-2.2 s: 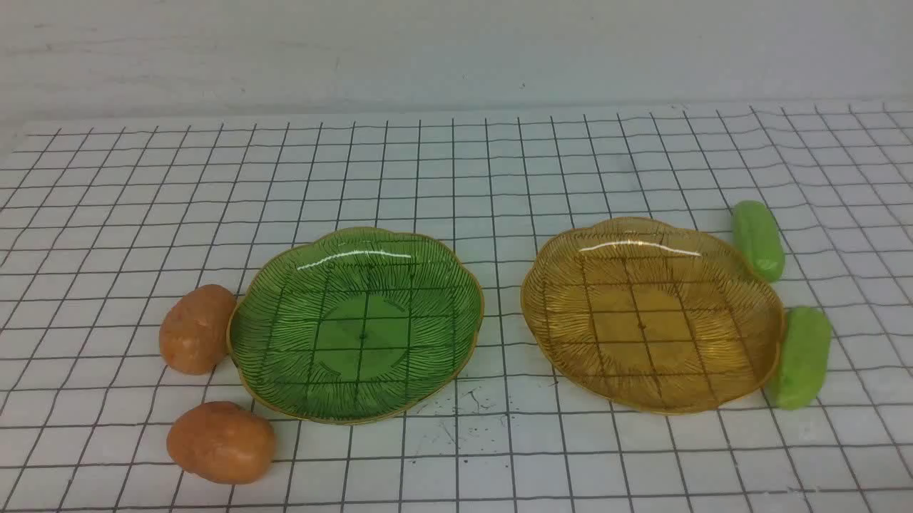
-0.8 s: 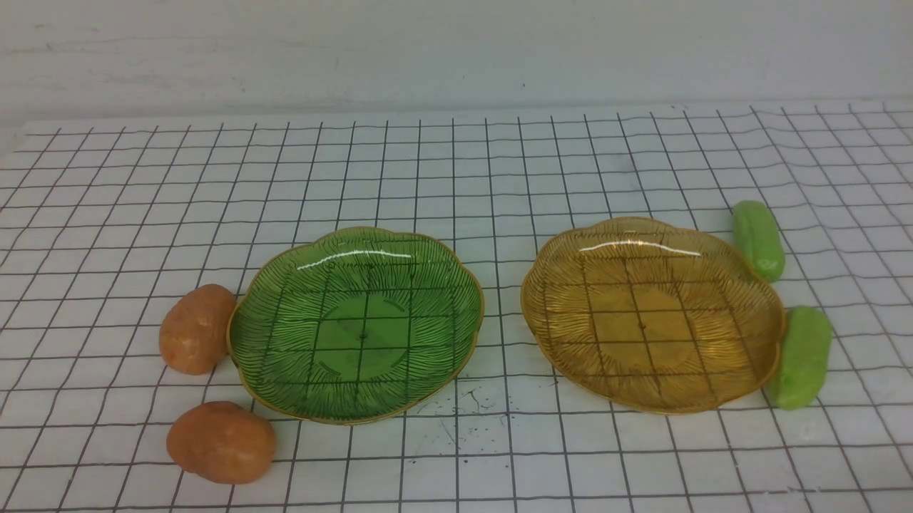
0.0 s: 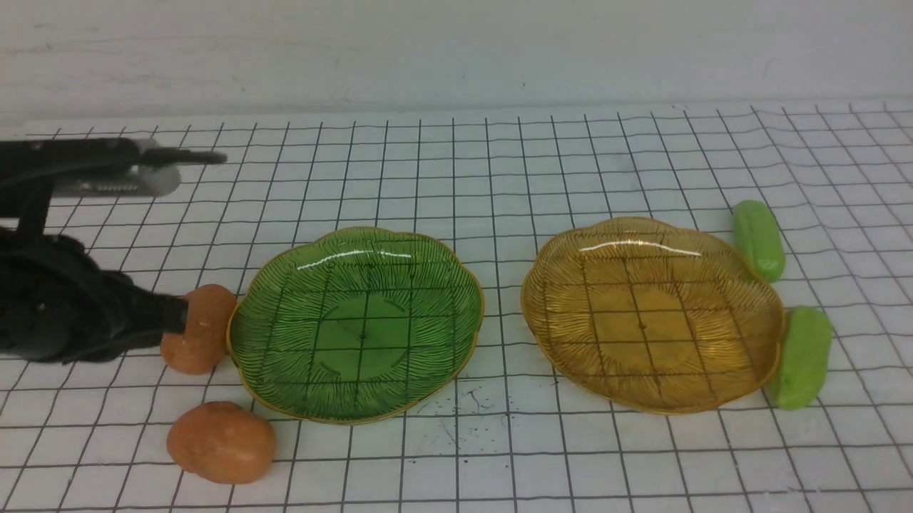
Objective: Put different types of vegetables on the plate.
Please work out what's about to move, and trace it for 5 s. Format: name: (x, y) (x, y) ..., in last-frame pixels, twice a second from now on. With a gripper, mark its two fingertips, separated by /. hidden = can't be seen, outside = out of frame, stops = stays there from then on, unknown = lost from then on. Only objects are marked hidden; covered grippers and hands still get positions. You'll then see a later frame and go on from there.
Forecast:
brown potato: (198, 329) (198, 329) (198, 329) (184, 335) (202, 326) (305, 293) (370, 338) (379, 350) stops
robot's left gripper: (156, 333)/(156, 333) (160, 276)/(175, 277) (164, 311)/(227, 319) (160, 309)/(218, 316) (141, 310)/(191, 317) (292, 273)/(339, 277) (310, 291)/(370, 290) (202, 240)/(204, 240) (178, 385)/(183, 383) (157, 420)/(235, 393) (169, 433)/(250, 404)

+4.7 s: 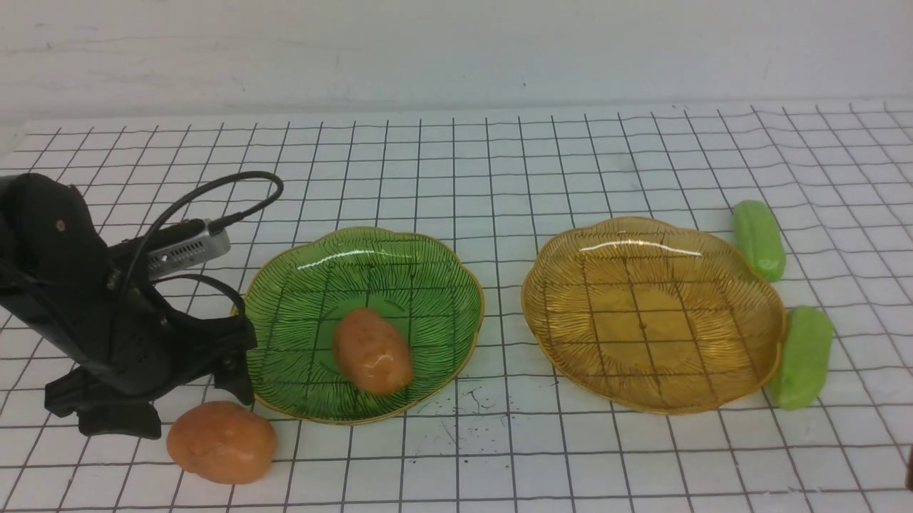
brown potato: (221, 442) (219, 442) (183, 454) (152, 463) (148, 461) (147, 460) (152, 471) (203, 367) (298, 301) (279, 326) (317, 319)
robot's left gripper: (163, 425)/(247, 395) (176, 440)/(250, 414) (133, 442)/(207, 430) (212, 309)/(212, 309) (96, 360)/(99, 360) (131, 404)/(163, 405) (146, 447)/(198, 463) (175, 367)/(226, 378) (292, 276)/(339, 290) (286, 311)/(330, 321) (248, 245)/(248, 245)
robot's right gripper: outside outside outside (906, 413)/(907, 412) (895, 419)/(897, 419) (896, 421)/(898, 420) (898, 421)/(899, 421) outside (879, 402)/(880, 402) outside (886, 319)/outside

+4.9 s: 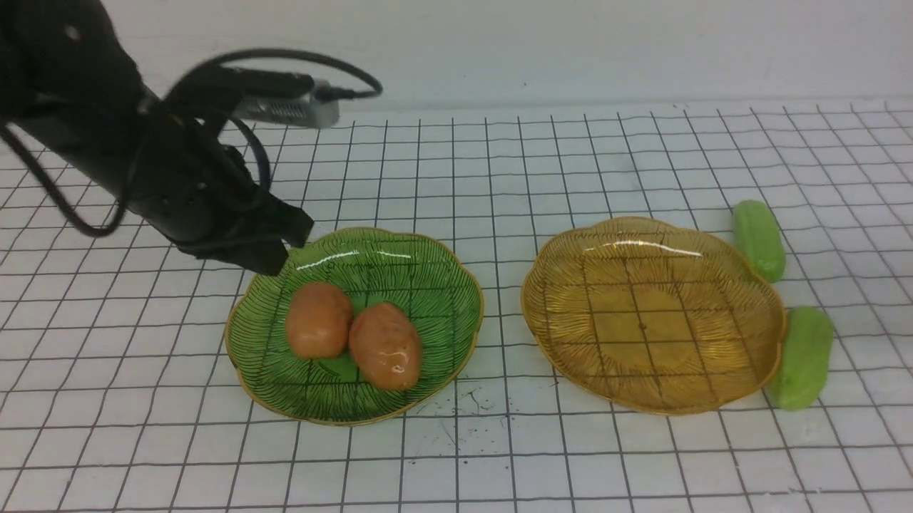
green cucumber: (800, 356) (800, 356) (827, 347) (710, 303) (601, 309) (576, 313) stops
green cucumber: (759, 241) (759, 241) (759, 241) (759, 241) (759, 241) (763, 239) (760, 243) (727, 273) (694, 303) (679, 318) (677, 322)
robot's left gripper: (277, 268)/(278, 268) (151, 196)/(151, 196) (27, 195)/(27, 195) outside outside outside outside outside outside outside outside
robot's right gripper: outside (814, 309)/(864, 341) (806, 325)/(842, 343) (692, 244)/(725, 258) (646, 212)/(700, 222) (747, 185)/(804, 200) (768, 186)/(804, 198) (663, 205)/(701, 208) (641, 254)/(686, 256) (756, 13)/(813, 14) outside

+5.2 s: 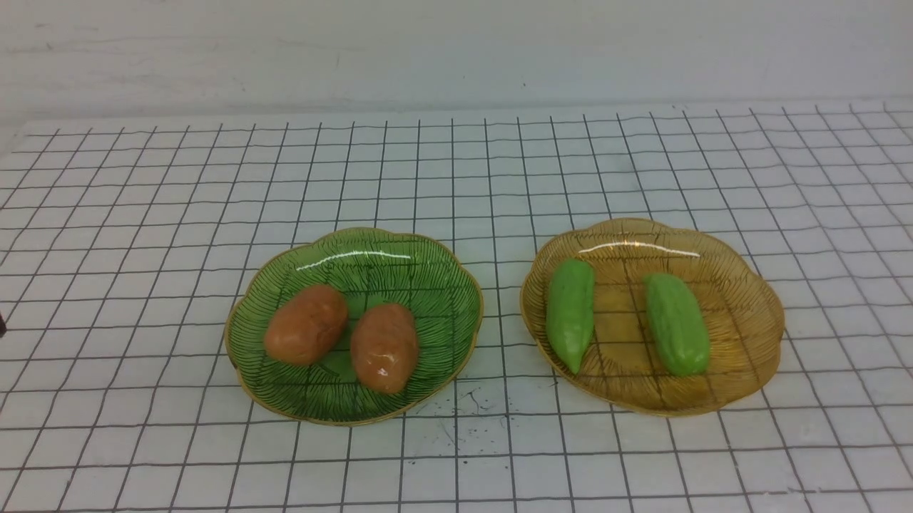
robot's left gripper: outside outside outside (25, 475)/(25, 475) outside stops

